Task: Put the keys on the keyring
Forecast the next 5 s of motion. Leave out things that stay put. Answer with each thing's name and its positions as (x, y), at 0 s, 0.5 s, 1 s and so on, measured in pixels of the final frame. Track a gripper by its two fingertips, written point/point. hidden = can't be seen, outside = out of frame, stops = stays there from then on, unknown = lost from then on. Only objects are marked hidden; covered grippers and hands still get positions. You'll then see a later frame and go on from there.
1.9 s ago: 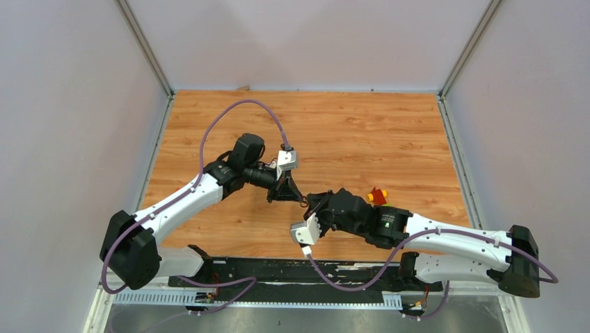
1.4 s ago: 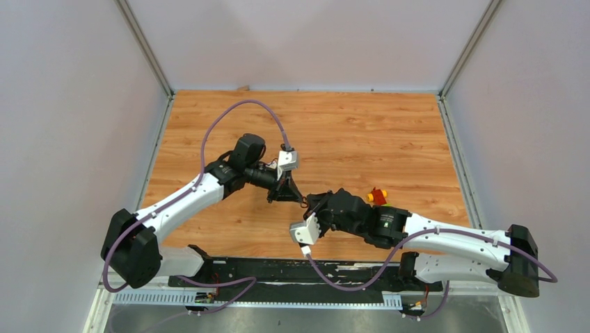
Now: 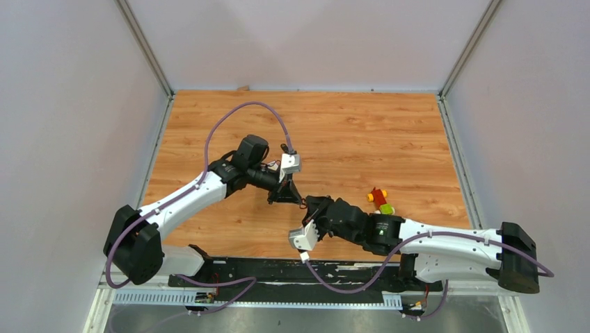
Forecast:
green-headed key: (306, 204) (308, 206) (307, 207) hidden (301, 220) (301, 216) hidden hidden hidden (305, 213) (301, 209)
robot's left gripper: (302, 203)/(302, 203) (303, 207)/(303, 207) (302, 210)/(302, 210) (302, 210)/(302, 210) (300, 216)/(300, 216) (300, 212)/(300, 212) (301, 207)/(301, 207) stops
robot's right gripper: (307, 198)/(307, 197) (308, 202)/(307, 201) (306, 204)/(306, 203) (307, 197)/(306, 196) (317, 185)/(317, 180) (314, 208)/(312, 193) (309, 218)/(306, 202) (305, 211)/(304, 205) (308, 206)/(307, 199) (312, 207)/(311, 195) (310, 200)/(310, 188)

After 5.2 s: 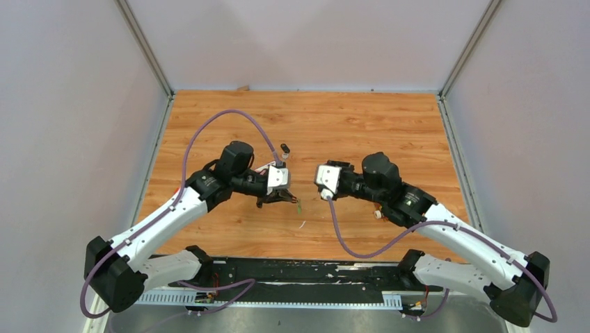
metal keyring: (297, 201) (276, 202) (268, 211) (266, 215) stops
green-headed key: (299, 207) (277, 206) (268, 215) (266, 220) stops
black-headed key: (285, 150) (285, 150) (285, 152) (285, 154) (291, 158) (305, 166) (310, 168) (309, 169) hidden hidden hidden
robot's left gripper: (293, 199)/(293, 199) (270, 199)/(270, 199) (262, 214)/(262, 214) (263, 214)/(263, 214) (263, 214)/(263, 214) (263, 214)/(263, 214) (264, 215)/(264, 215) stops
robot's right gripper: (315, 181)/(318, 167) (300, 156)/(307, 140) (286, 154)/(291, 144) (283, 154)/(288, 147) (287, 152)/(291, 148) (305, 162)/(306, 161) (315, 164)/(317, 161) (315, 173)/(316, 163) (313, 175)/(312, 166) (312, 172)/(311, 166) (312, 170)/(312, 169)

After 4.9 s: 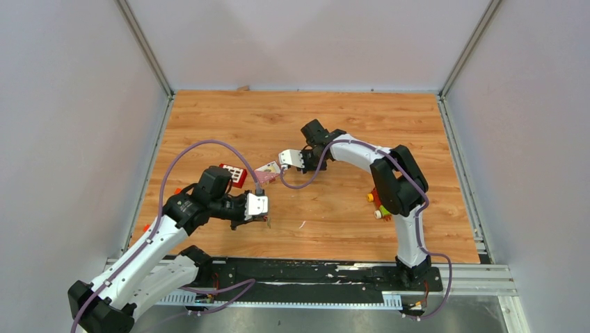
robot's right gripper: (312, 169)/(312, 168) (315, 180)/(315, 179) (315, 190)/(316, 183) (317, 180)/(316, 168) (316, 177)/(314, 168) (315, 171)/(314, 170) (315, 175)/(315, 174) (321, 191)/(321, 190) (320, 187)/(320, 185) (320, 192)/(320, 185) (317, 196)/(316, 188)

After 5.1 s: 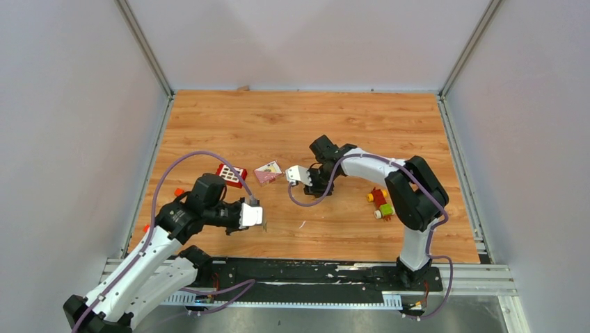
metal keyring: (265, 224) (265, 224) (265, 224) (265, 224) (265, 224) (265, 224) (265, 224) (265, 224) (265, 224) (272, 217) (282, 207)
green-headed key: (265, 229) (265, 229) (265, 229) (265, 229) (265, 229) (265, 229) (265, 229) (265, 229) (265, 229) (273, 222) (284, 211)
black-headed key: hidden hidden hidden (331, 200) (331, 200) (331, 200) (331, 200) (331, 200) (331, 200) (328, 192) (323, 181)
robot's left gripper: (260, 223)/(260, 223) (259, 224)/(259, 224) (259, 224)/(259, 224) (259, 224)/(259, 224) (259, 223)/(259, 223) (260, 223)/(260, 223) (260, 223)/(260, 223) (260, 223)/(260, 223) (260, 223)/(260, 223) (264, 221)/(264, 221) (279, 206)/(279, 206)
robot's right gripper: (316, 197)/(314, 189) (313, 195)/(312, 191) (314, 194)/(314, 193) (321, 197)/(321, 195) (324, 191)/(324, 184) (325, 194)/(324, 187) (323, 197)/(322, 192) (323, 197)/(322, 194) (323, 196)/(322, 195) (320, 188)/(320, 187) (320, 180)/(320, 179)

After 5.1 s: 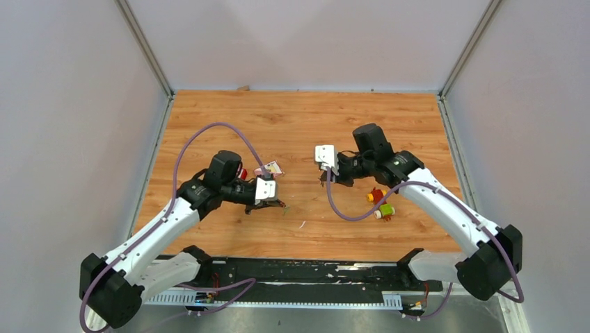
metal keyring: (284, 205) (293, 196) (294, 195) (294, 196) (290, 203) (290, 208) (294, 206) stops
green-headed key: (286, 210) (296, 202) (298, 202) (298, 204) (294, 210) (294, 217) (297, 215) (298, 216) stops
black-headed key: (323, 179) (316, 184) (308, 194) (307, 197) (308, 199) (307, 202) (305, 206) stops
robot's left gripper: (281, 205)/(281, 205) (291, 191)/(291, 191) (292, 195)/(292, 195) (294, 196)/(294, 196) (289, 199)/(289, 199) (290, 206)/(290, 206) (295, 202)/(295, 202) stops
robot's right gripper: (320, 180)/(320, 178) (313, 182)/(313, 180) (308, 196)/(307, 194) (306, 202)/(306, 200) (307, 200)/(307, 198) (304, 203)/(304, 202) (301, 207)/(301, 206) stops

